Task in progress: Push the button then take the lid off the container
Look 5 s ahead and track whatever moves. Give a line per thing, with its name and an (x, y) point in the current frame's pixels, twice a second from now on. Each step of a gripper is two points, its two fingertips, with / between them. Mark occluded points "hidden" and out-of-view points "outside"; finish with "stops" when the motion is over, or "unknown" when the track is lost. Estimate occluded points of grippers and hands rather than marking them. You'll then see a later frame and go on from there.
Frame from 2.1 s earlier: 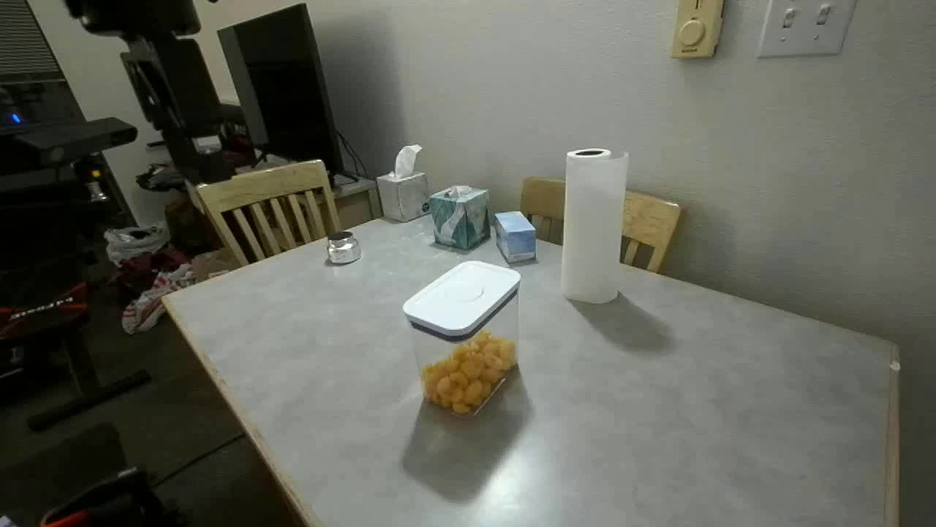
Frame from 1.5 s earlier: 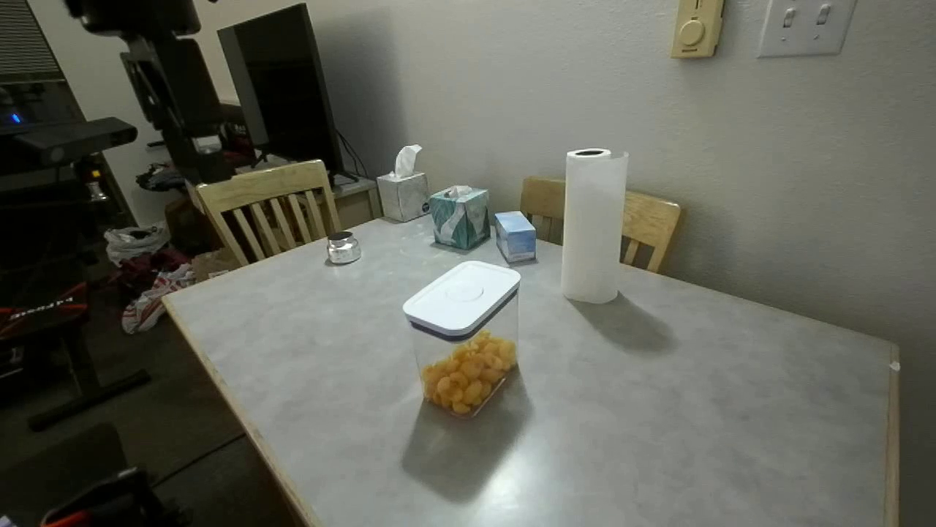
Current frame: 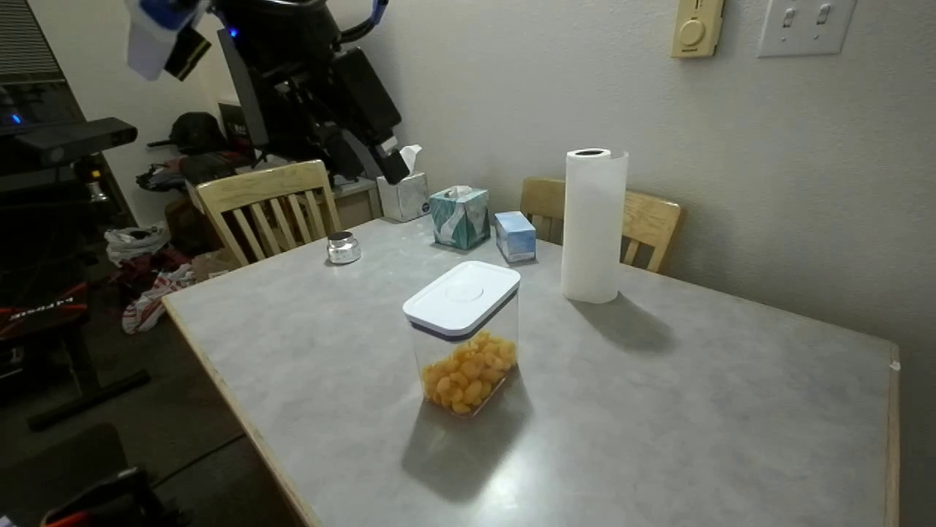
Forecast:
gripper: (400, 174)/(357, 174) (402, 190)/(354, 181) (437, 221)/(381, 197) (442, 225)/(387, 204) (472, 253)/(420, 237) (485, 240)/(463, 233) (464, 236)/(464, 236) (463, 247)/(463, 246) (455, 280)/(455, 280) (456, 289)/(456, 289) (457, 291)/(457, 291)

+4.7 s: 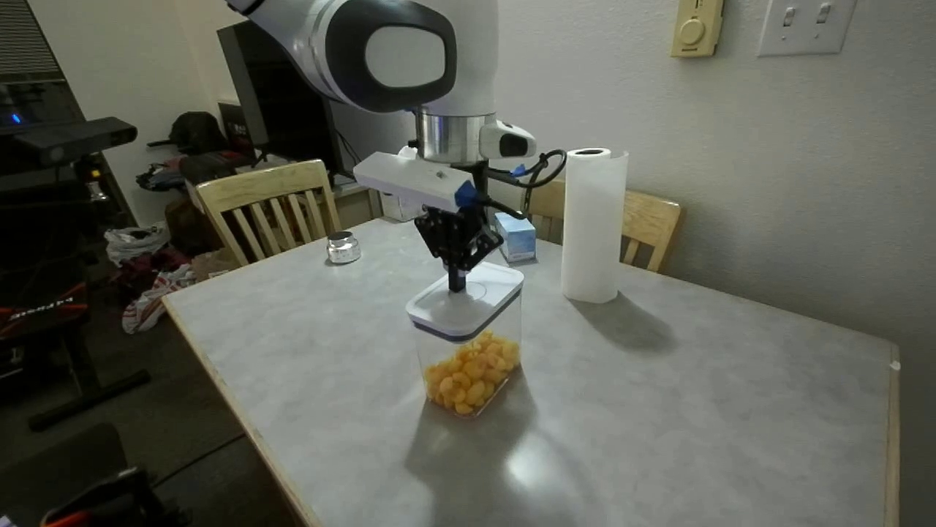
gripper: (458, 289)/(458, 289) (458, 292)/(458, 292) (471, 258)/(470, 258) (486, 239)/(455, 230) (498, 267)/(442, 251) (488, 291)/(441, 275) (487, 297)/(440, 280) (489, 298)/(442, 281) (494, 296)/(449, 281) (490, 294)/(460, 284) (492, 292)/(461, 282)

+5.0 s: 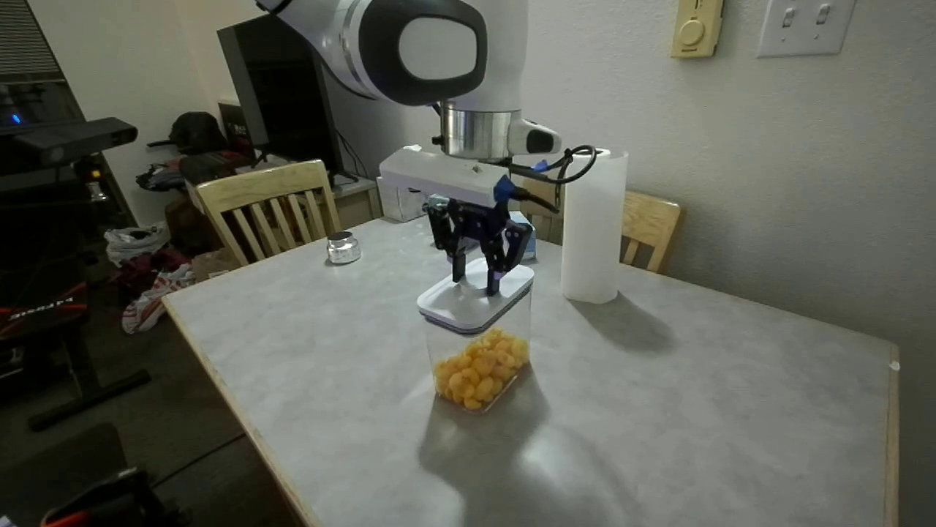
white push-button lid: (475, 294) (479, 245) (467, 218) (445, 219) (423, 240) (417, 281) (415, 294) (407, 302) (405, 305) stops
gripper: (492, 292)/(461, 282) (497, 242)/(466, 234) (482, 213)/(453, 207) (457, 212)/(431, 206) (431, 236)/(412, 229) (421, 278)/(406, 271) (420, 292)/(404, 283) (414, 299)/(396, 290) (409, 306)/(391, 297) (410, 306)/(390, 295) (421, 296)/(389, 280)

